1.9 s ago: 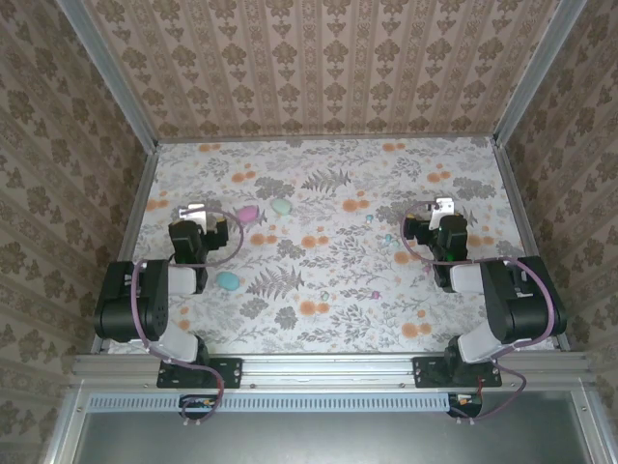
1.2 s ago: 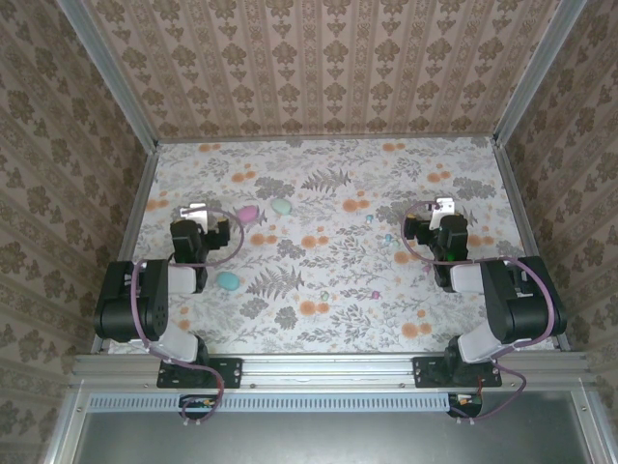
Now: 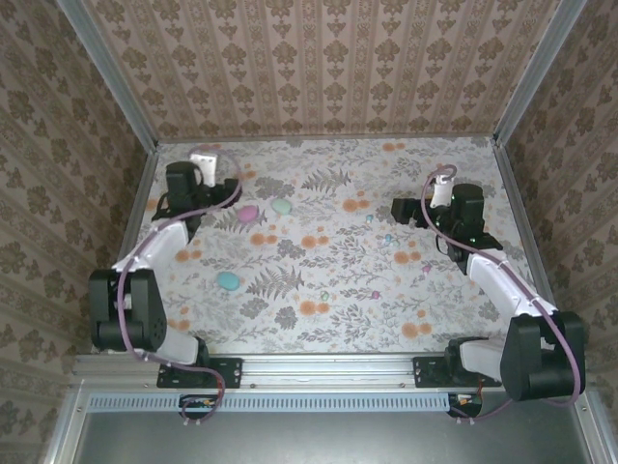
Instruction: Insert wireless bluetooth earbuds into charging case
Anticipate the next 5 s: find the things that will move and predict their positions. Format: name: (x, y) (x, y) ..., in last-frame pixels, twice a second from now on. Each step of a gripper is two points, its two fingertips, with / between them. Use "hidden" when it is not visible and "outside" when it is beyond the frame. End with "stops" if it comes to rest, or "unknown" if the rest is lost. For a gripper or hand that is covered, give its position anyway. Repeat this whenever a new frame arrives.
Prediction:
mint green charging case: (281, 206) (281, 206) (281, 206) (283, 208) (295, 216) (301, 229) hidden hidden hidden hidden hidden
robot's left gripper: (217, 178)/(239, 180) (270, 193)/(288, 196) (276, 198)/(293, 200) (278, 201)/(295, 203) (294, 206)/(308, 208) (302, 221)/(314, 221) (309, 234)/(320, 232) (275, 226)/(286, 222) (240, 219)/(253, 213) (235, 220)/(249, 214) (230, 224)/(245, 218)
robot's right gripper: (395, 199)/(424, 196) (371, 211)/(392, 212) (370, 214)/(392, 215) (370, 216)/(392, 219) (367, 221)/(388, 223) (351, 231)/(373, 231) (338, 238)/(359, 234) (316, 250)/(338, 242) (303, 250)/(323, 242) (312, 253)/(322, 246) (312, 262)/(316, 250)

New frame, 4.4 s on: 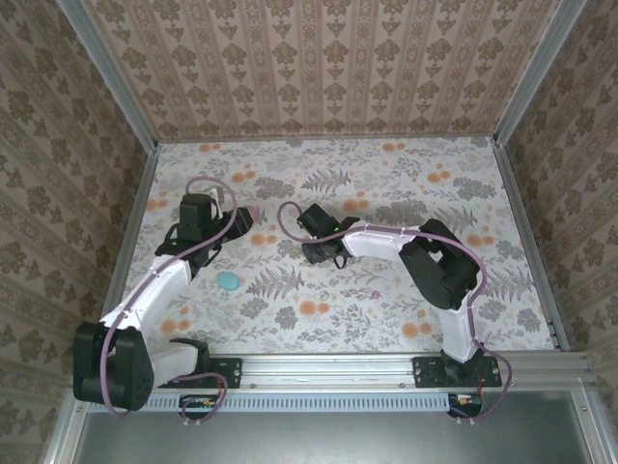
mint green charging case: hidden hidden hidden (296, 264) (296, 264) (296, 264) (296, 264) (298, 239) (320, 207) (325, 203) (328, 203)
robot's left gripper: (236, 219)/(250, 213) (232, 223)/(246, 217) (224, 224)/(240, 218) (223, 224)/(239, 218) (224, 225)/(239, 219) (224, 225)/(240, 219) (225, 226)/(240, 219) (229, 216)/(251, 212) (250, 187)/(270, 184) (303, 196)/(319, 197) (317, 201)/(327, 199)
robot's right gripper: (309, 251)/(320, 245) (313, 260)/(318, 250) (309, 260)/(310, 247) (299, 273)/(300, 257) (298, 274)/(301, 256) (299, 277)/(300, 261) (299, 276)/(300, 263) (300, 250)/(304, 239) (318, 219)/(323, 208) (324, 214)/(329, 203) (323, 216)/(328, 204)

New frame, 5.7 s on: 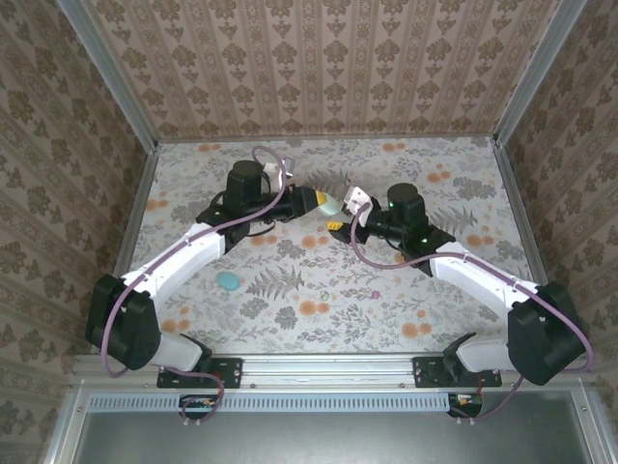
robot's left gripper: (323, 200)/(325, 198) (322, 198)/(324, 196) (322, 198)/(324, 195) (318, 197)/(323, 192) (288, 194)/(304, 211) (309, 203)/(317, 227) (316, 203)/(322, 221) (318, 202)/(323, 218) (318, 204)/(322, 216) stops
robot's right gripper: (326, 221)/(335, 201) (327, 216)/(334, 195) (325, 212)/(331, 192) (325, 208)/(330, 195) (328, 209)/(328, 197) (327, 216)/(326, 203) stops

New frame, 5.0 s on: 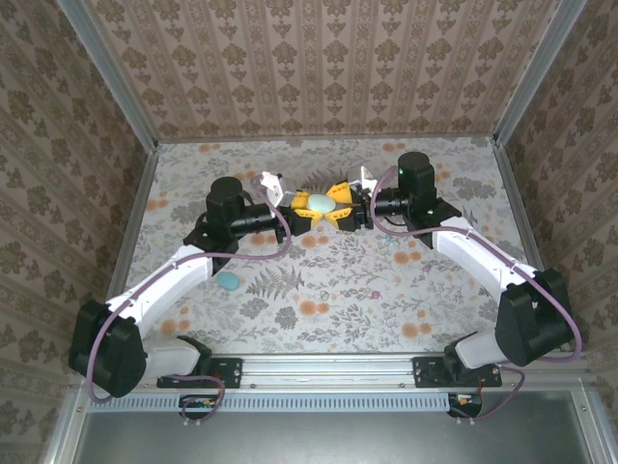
robot's right gripper: (326, 216)/(325, 198) (327, 216)/(327, 198) (326, 215)/(327, 195) (328, 213)/(328, 194) (328, 215)/(328, 194) (327, 214)/(327, 199) (327, 213)/(327, 200) (327, 213)/(328, 194) (329, 209)/(333, 190) (329, 207)/(334, 188) (329, 200)/(335, 181)

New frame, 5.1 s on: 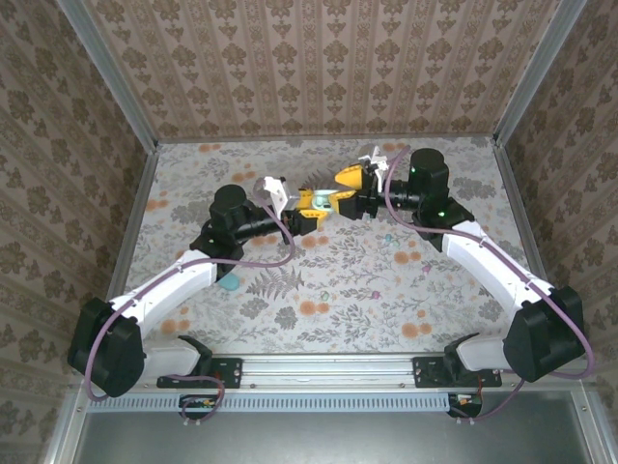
robot's right gripper: (329, 197)/(336, 178) (329, 189)/(338, 170) (331, 203)/(338, 180) (335, 219)/(337, 195) (332, 218)/(333, 197) (333, 219)/(334, 199) (333, 219)/(333, 199) (333, 215)/(333, 201) stops

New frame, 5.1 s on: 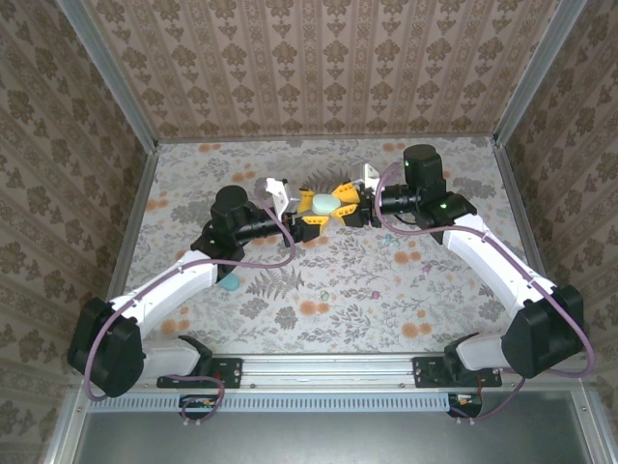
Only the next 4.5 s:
mint green charging case: (325, 204) (326, 205) (326, 206) (326, 206) (327, 203) (327, 202) (326, 201) (326, 197) (324, 188) (321, 183)
robot's left gripper: (325, 201)/(330, 218) (325, 202)/(330, 216) (325, 201)/(330, 217) (325, 203)/(330, 215) (326, 200)/(330, 212) (325, 200)/(329, 211) (325, 199)/(329, 210) (325, 199)/(329, 210) (323, 193)/(329, 203) (321, 187)/(326, 197)
robot's right gripper: (332, 212)/(332, 198) (332, 213)/(332, 199) (332, 214)/(332, 200) (332, 215)/(332, 200) (333, 214)/(336, 194) (332, 210)/(336, 189) (332, 204)/(339, 181) (333, 189)/(348, 164) (351, 170)/(378, 151) (405, 191)/(422, 199)

